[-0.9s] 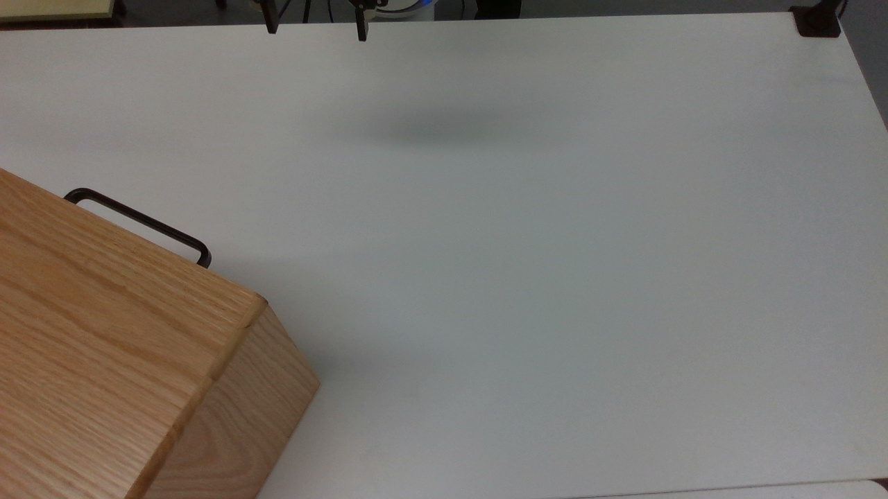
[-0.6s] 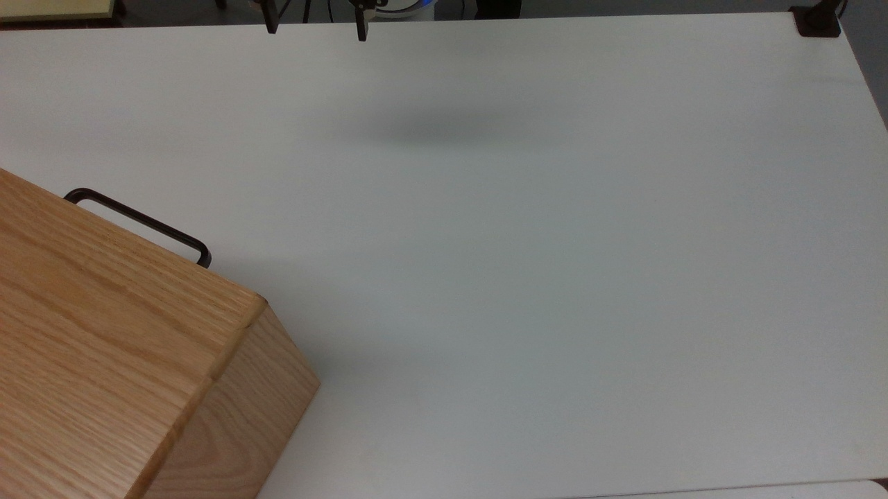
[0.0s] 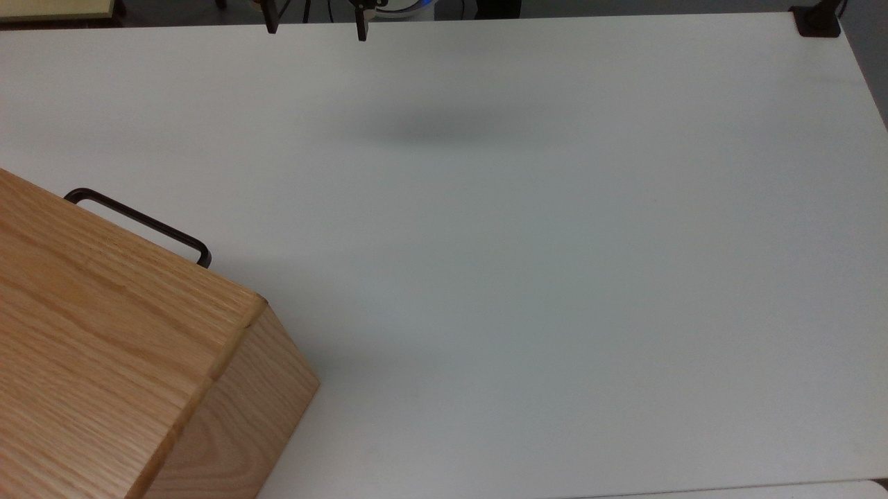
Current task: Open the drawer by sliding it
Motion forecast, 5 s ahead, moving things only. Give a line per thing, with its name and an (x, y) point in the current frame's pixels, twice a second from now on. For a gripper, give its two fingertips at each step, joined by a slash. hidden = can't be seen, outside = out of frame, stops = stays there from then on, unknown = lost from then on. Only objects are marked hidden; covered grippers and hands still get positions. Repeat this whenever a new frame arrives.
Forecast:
wooden drawer with black handle: (67, 347) (67, 347) (67, 347) (67, 347) (67, 347) (67, 347) (67, 346) (75, 336) (154, 245) (210, 192) (232, 172)
wooden cabinet: (108, 366) (108, 366) (108, 366) (108, 366) (108, 366) (108, 366) (108, 366) (108, 366) (110, 367) (123, 369) (129, 369)
gripper: (277, 34)/(358, 42) (260, 28)/(339, 38) (241, 31)/(283, 71) (191, 112)/(181, 132) (153, 164)/(136, 181) (131, 198)/(110, 214) (121, 206)/(109, 215) (129, 199)/(120, 206) (200, 115)/(196, 124) (262, 65)/(260, 74) (299, 37)/(304, 62)

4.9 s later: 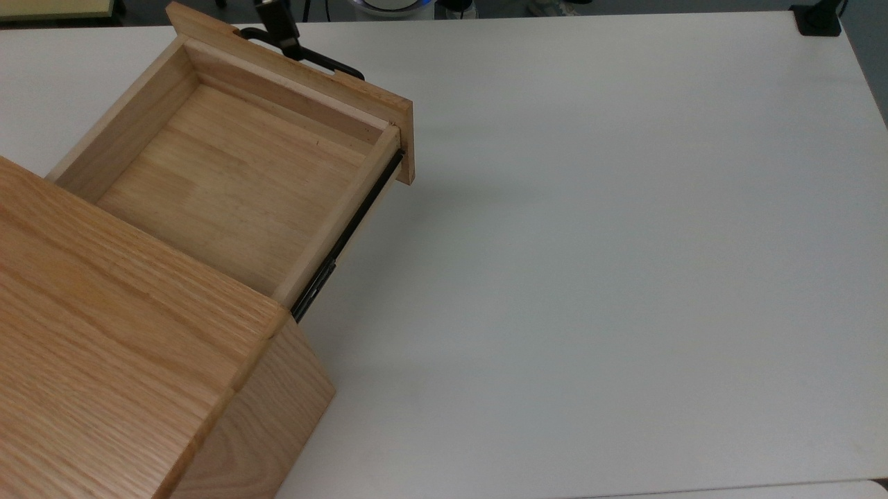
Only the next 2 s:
gripper: (293, 45)/(295, 62) outside/(294, 20) outside (322, 1)/(395, 18) (327, 52)/(404, 61)

